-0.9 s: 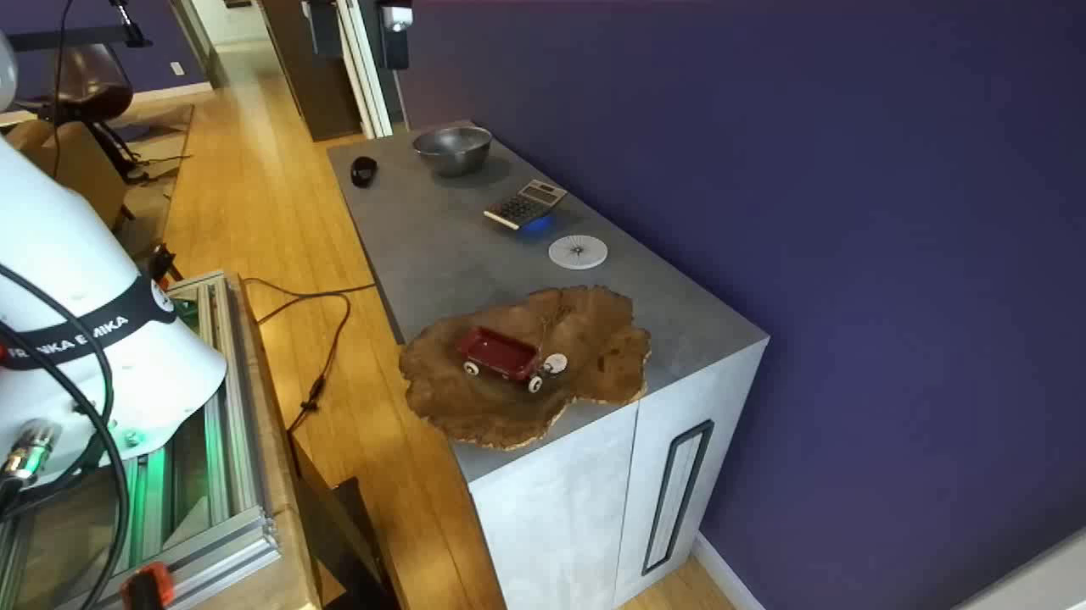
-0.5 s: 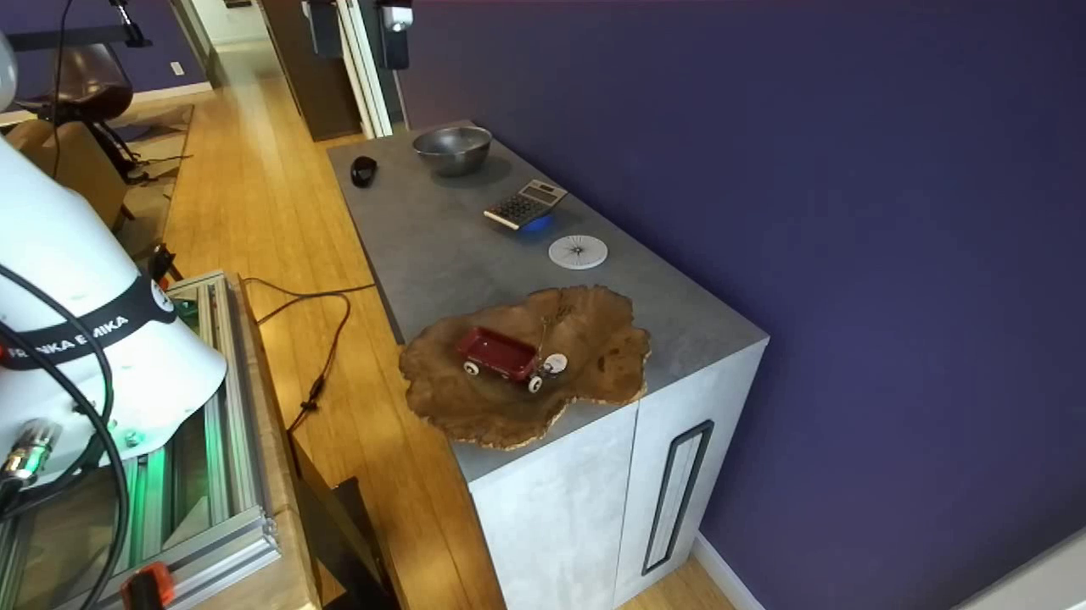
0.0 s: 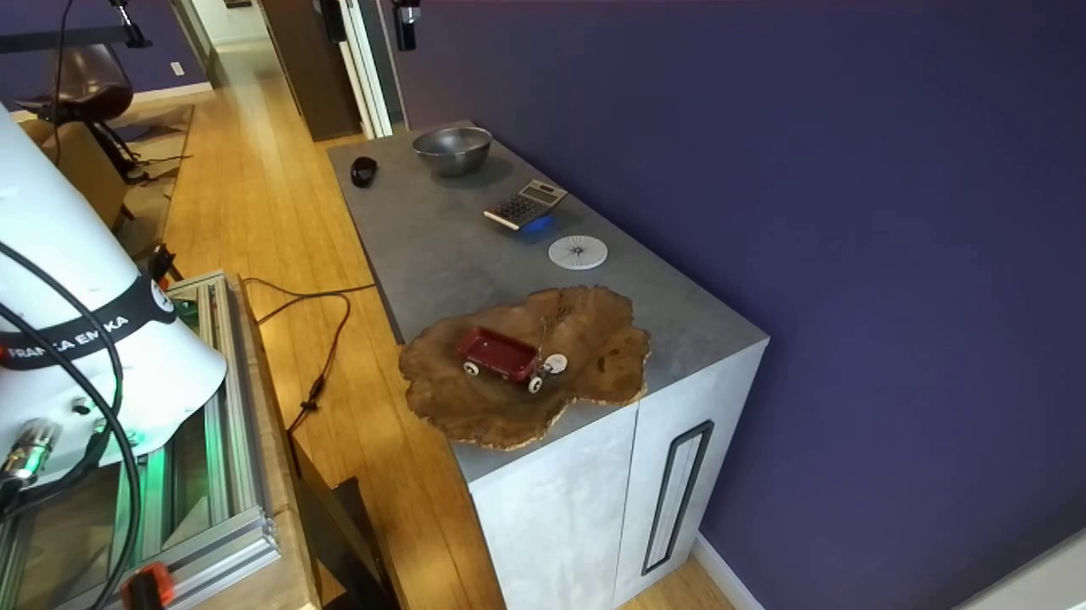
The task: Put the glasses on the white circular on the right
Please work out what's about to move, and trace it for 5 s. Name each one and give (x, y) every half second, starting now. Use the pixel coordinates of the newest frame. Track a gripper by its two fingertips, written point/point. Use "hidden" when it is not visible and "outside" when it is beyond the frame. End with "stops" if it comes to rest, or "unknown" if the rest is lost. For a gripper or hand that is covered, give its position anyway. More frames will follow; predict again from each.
gripper: (406, 49)/(343, 42) (381, 78)/(321, 73) (383, 84)/(324, 79) (343, 99)/(291, 93) (343, 108)/(294, 101) (349, 123)/(304, 115) (352, 150)/(311, 139) (360, 154)/(321, 144) (358, 164)/(332, 158) (366, 167)/(339, 162) (361, 166)/(354, 165)

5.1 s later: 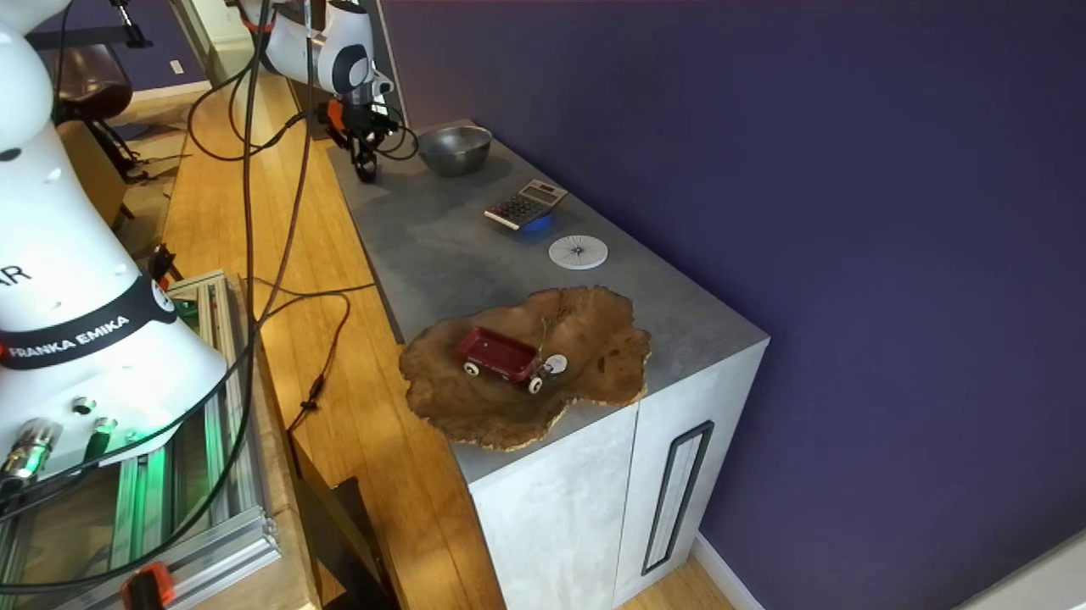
black sunglasses: (365, 168) (358, 152) (365, 149) (379, 152) (392, 155) (457, 160) (522, 178) (534, 203) (555, 221) (568, 226) (572, 236)
gripper: (361, 163)/(355, 163) (350, 151)/(344, 150) (355, 141)/(349, 140) (382, 144)/(377, 142) (393, 151)/(388, 149) (453, 152)/(449, 149) (521, 167)/(518, 164) (532, 191)/(530, 187) (557, 216)/(554, 212) (569, 222)/(566, 217) (574, 232)/(571, 227)

